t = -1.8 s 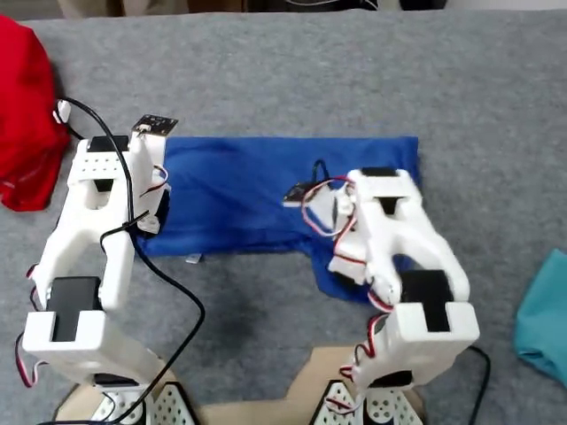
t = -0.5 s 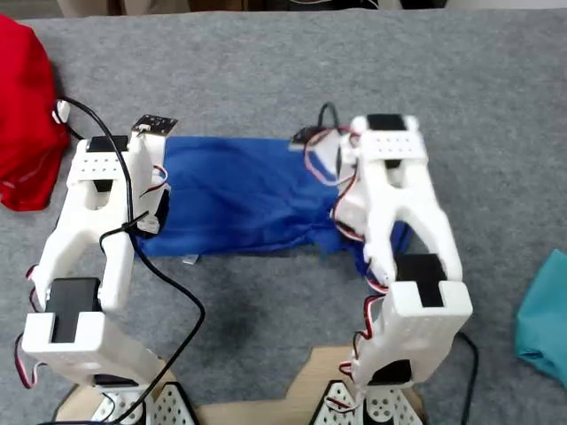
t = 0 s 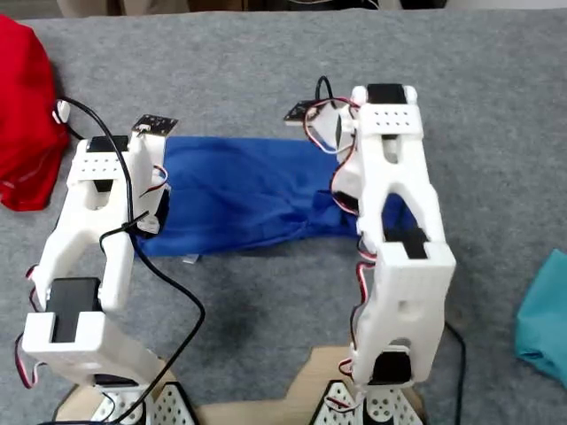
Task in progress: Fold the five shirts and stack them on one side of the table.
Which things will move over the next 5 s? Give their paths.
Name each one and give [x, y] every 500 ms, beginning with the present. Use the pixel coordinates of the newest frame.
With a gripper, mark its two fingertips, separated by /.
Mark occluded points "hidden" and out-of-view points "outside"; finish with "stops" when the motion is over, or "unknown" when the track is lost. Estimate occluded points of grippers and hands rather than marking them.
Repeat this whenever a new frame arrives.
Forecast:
left gripper: [147, 226]/[156, 227] [147, 228]/[156, 228] [147, 228]/[156, 228] [147, 228]/[156, 228] [147, 228]/[156, 228] [172, 216]/[181, 217] [198, 205]/[207, 206] [223, 193]/[232, 195] [234, 207]/[243, 209] [245, 221]/[253, 223] [247, 225]/[255, 227]
right gripper: [358, 201]/[353, 205] [359, 183]/[353, 188] [361, 176]/[353, 183] [363, 224]/[347, 237] [353, 197]/[337, 212] [366, 197]/[349, 212] [379, 198]/[361, 212] [392, 199]/[374, 212] [394, 211]/[377, 225] [397, 223]/[379, 237] [408, 227]/[402, 233]

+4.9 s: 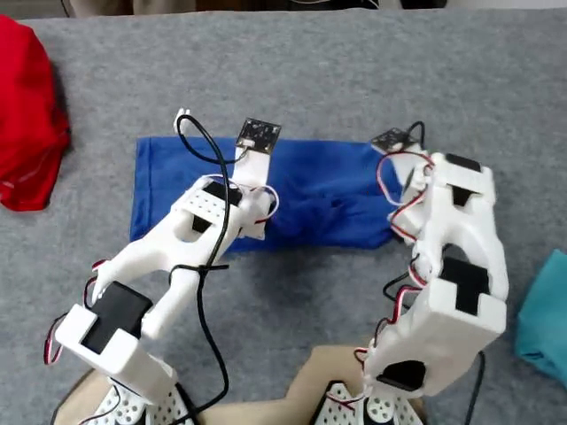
blue shirt: [278, 195] [289, 195] [293, 195] [291, 196] [291, 197] [291, 197] [289, 197] [286, 198] [282, 199] [271, 197] [274, 193]
left gripper: [247, 225]/[255, 227] [248, 227]/[256, 229] [222, 217]/[231, 218] [179, 199]/[189, 199] [143, 186]/[157, 184] [139, 192]/[161, 189] [138, 196]/[163, 194] [144, 200]/[162, 198] [150, 203]/[161, 202] [145, 199]/[151, 198] [172, 180]/[178, 179]
right gripper: [404, 227]/[398, 233] [424, 228]/[418, 233] [418, 219]/[412, 224] [395, 203]/[389, 208] [377, 191]/[370, 195] [377, 192]/[370, 196] [378, 192]/[372, 196] [381, 191]/[375, 196] [384, 191]/[378, 195] [396, 185]/[383, 191] [441, 164]/[420, 164]

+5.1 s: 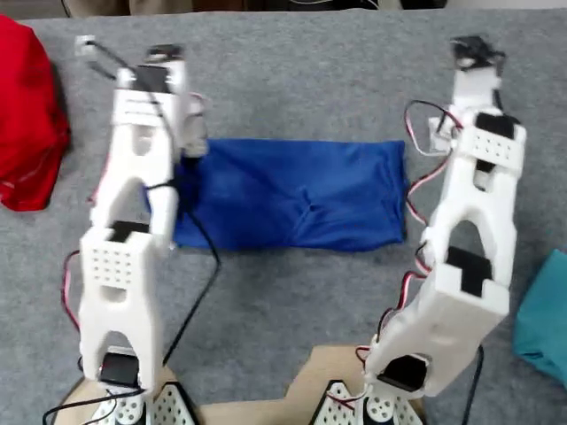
blue shirt: [278, 193] [309, 192] [326, 189] [336, 186] [339, 186] [337, 191] stops
left gripper: [184, 175]/[190, 175] [271, 175]/[278, 176] [334, 180]/[341, 182] [372, 184]/[379, 186] [377, 186]/[384, 188] [374, 183]/[409, 188] [322, 172]/[344, 173] [306, 164]/[328, 165] [291, 156]/[313, 157] [266, 155]/[289, 157] [208, 183]/[233, 186]
right gripper: [454, 159]/[431, 157] [495, 176]/[473, 169] [510, 182]/[488, 174] [514, 183]/[492, 175] [514, 183]/[492, 175] [514, 183]/[492, 175] [514, 183]/[492, 175] [494, 174]/[471, 167] [474, 164]/[450, 159] [432, 167]/[408, 166] [390, 191]/[365, 190]

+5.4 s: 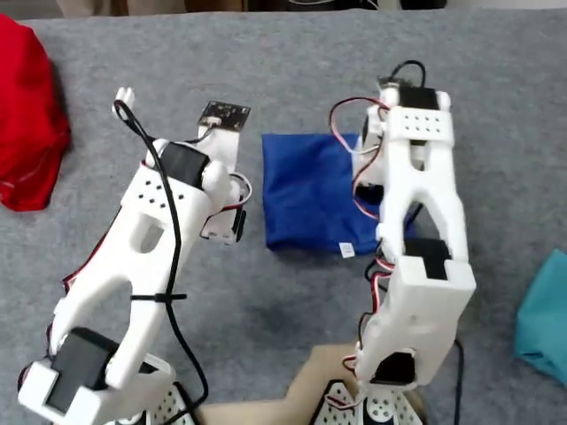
blue shirt: [337, 191] [337, 191] [337, 191] [337, 191] [337, 191] [337, 191] [337, 191] [337, 191] [346, 193] [465, 237] [530, 274]
left gripper: [207, 233]/[233, 240] [205, 233]/[232, 241] [190, 235]/[215, 242] [169, 236]/[193, 243] [177, 239]/[201, 245] [186, 244]/[210, 251] [188, 246]/[212, 253] [188, 246]/[212, 253] [185, 245]/[209, 253] [180, 243]/[204, 251] [179, 241]/[202, 248]
right gripper: [388, 203]/[363, 201] [420, 210]/[397, 204] [422, 241]/[399, 231] [403, 272]/[382, 257] [392, 251]/[373, 233] [388, 242]/[370, 222] [380, 234]/[368, 220] [375, 230]/[368, 223] [389, 231]/[384, 225] [498, 273]/[496, 266] outside

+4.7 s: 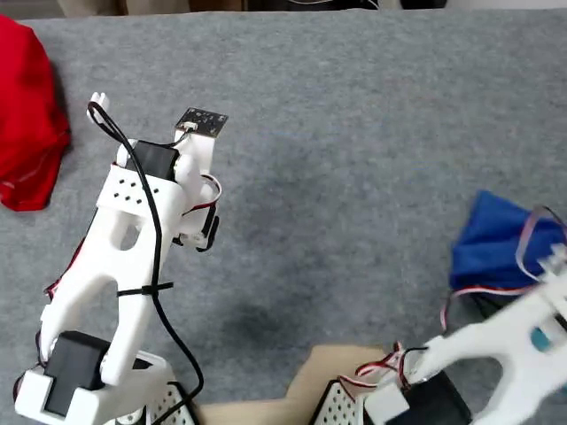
blue shirt: [523, 259] [536, 284] [548, 309] [550, 316] stops
red shirt: [25, 115] [25, 115] [25, 115] [25, 115] [25, 115] [25, 115] [25, 113] [35, 105] [98, 124] [180, 190] [218, 236]
left gripper: [178, 243]/[202, 250] [179, 239]/[202, 247] [180, 236]/[203, 245] [77, 180]/[103, 177] [12, 163]/[28, 154] [20, 176]/[42, 159] [36, 164]/[43, 159] [67, 147]/[74, 144] [180, 166]/[187, 166] [248, 249]/[254, 253] [233, 308]/[240, 312]
right gripper: [551, 293]/[549, 286] outside outside outside [451, 248]/[432, 226] [447, 247]/[429, 225] [447, 247]/[429, 225] [445, 249]/[427, 227] [438, 257]/[421, 236] [442, 259]/[427, 237] [425, 250]/[408, 232]

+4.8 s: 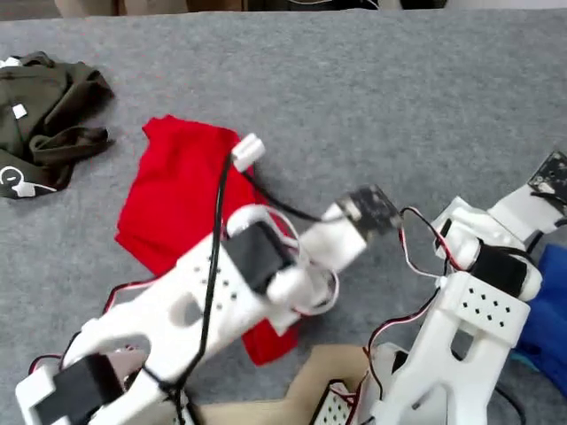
red shirt: [215, 235] [222, 239] [228, 243] [233, 245] stops
left gripper: [275, 315]/[280, 321] [170, 298]/[181, 297] [66, 280]/[82, 272] [4, 269]/[22, 258] outside outside outside outside outside outside outside
right gripper: [454, 258]/[438, 236] [381, 238]/[363, 228] [308, 219]/[288, 220] [241, 214]/[221, 224] [181, 232]/[164, 248] [129, 254]/[115, 274] [133, 250]/[120, 269] [132, 247]/[121, 263] [136, 247]/[130, 256] [141, 240]/[137, 245] [143, 234]/[138, 239]

